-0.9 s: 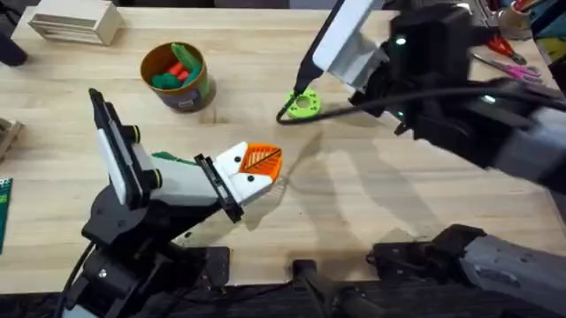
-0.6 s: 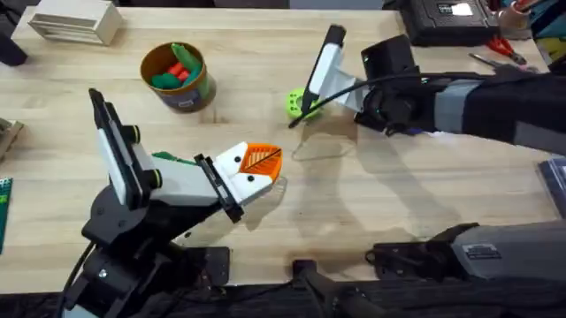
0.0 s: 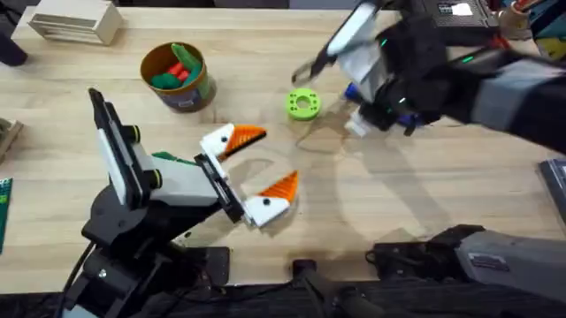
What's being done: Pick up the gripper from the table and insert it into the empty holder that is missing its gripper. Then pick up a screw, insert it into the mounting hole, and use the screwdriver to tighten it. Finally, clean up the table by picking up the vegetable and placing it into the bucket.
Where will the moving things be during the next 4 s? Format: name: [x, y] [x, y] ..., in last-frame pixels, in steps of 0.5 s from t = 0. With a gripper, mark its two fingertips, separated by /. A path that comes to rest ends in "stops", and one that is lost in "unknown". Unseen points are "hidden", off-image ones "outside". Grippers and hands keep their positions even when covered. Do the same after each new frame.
green toy vegetable bundle: [175, 163] [175, 163] [175, 163] [175, 163] [175, 163] [177, 158] [181, 141] [166, 78] [168, 70]
robot's left gripper: [272, 135]/[300, 170] [259, 126]/[294, 161] [102, 95]/[180, 108] [140, 127]/[198, 118] [151, 169]/[183, 135] [173, 165]/[183, 150] [189, 151]/[189, 151] [159, 48]/[159, 48] [171, 52]/[171, 52]
robot's right gripper: [360, 117]/[384, 91] [336, 90]/[367, 69] [335, 92]/[366, 73] [335, 93]/[366, 73] [333, 95]/[363, 76] [331, 100]/[360, 82] stops

